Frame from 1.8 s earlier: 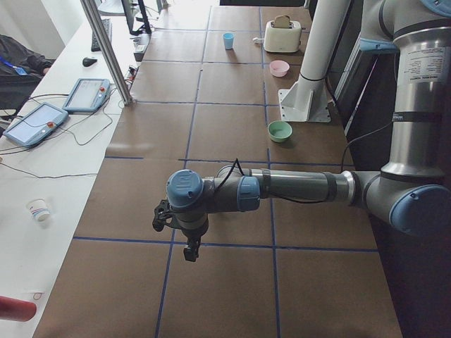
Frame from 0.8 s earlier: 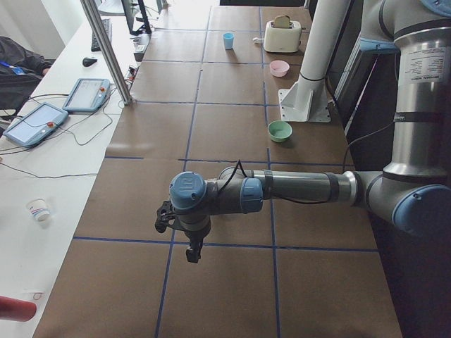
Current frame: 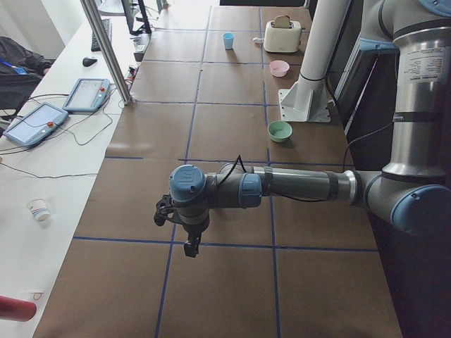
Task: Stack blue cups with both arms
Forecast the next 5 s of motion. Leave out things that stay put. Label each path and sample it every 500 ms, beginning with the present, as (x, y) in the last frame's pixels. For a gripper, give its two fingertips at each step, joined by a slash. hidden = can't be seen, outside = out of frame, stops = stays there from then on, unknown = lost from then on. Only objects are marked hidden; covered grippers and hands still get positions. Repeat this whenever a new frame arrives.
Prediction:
light blue cup: hidden hidden hidden (214, 195) (214, 195) (214, 195) hidden hidden hidden (223, 94) (223, 94)
robot's left gripper: (196, 251)/(204, 225) (193, 243)/(202, 218) (198, 222)/(204, 198) (207, 211)/(210, 190) (210, 208)/(211, 188) (213, 210)/(214, 190) (216, 205)/(216, 197) (215, 169)/(215, 168) (217, 115)/(217, 115) (225, 100)/(225, 99) (225, 98)/(225, 98)

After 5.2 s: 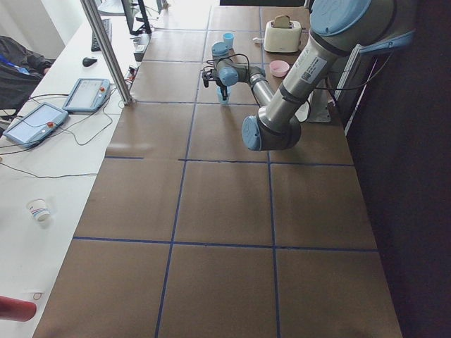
robot's left gripper: (225, 100)/(225, 99) (226, 103)/(225, 100) (228, 98)/(226, 86) (230, 95)/(228, 82) (233, 102)/(233, 88) (236, 107)/(236, 92) (236, 107)/(236, 92) (235, 107)/(235, 92) (233, 119)/(235, 104) (224, 141)/(230, 126) (215, 154)/(223, 138)
robot's right gripper: outside outside outside (222, 9)/(221, 5) (223, 25)/(223, 21) (225, 34)/(225, 29) (228, 38)/(228, 34) (228, 37)/(228, 37) (219, 32)/(219, 32) (213, 43)/(213, 43) (223, 70)/(223, 70)

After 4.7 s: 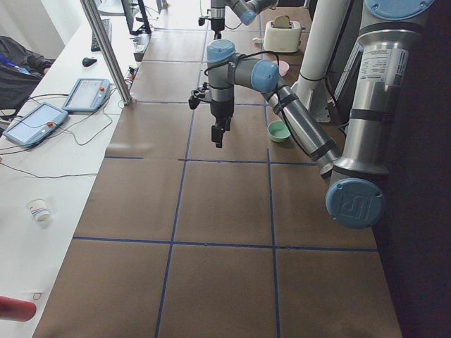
robot's left gripper: (219, 148)/(227, 132) (215, 155)/(223, 139) (215, 156)/(223, 140) (216, 157)/(224, 140) (216, 156)/(224, 140) (217, 158)/(225, 141) (216, 162)/(224, 144) (204, 203)/(210, 179) (198, 250)/(202, 223) (194, 259)/(198, 232) (190, 264)/(195, 237)
robot's right gripper: (217, 55)/(217, 55) (225, 74)/(225, 73) (222, 80)/(222, 80) (222, 81)/(223, 80) (221, 81)/(223, 75) (217, 62)/(219, 56) (211, 37)/(211, 31) (215, 15)/(213, 10) (220, 9)/(219, 4) (222, 8)/(223, 2) (222, 5)/outside

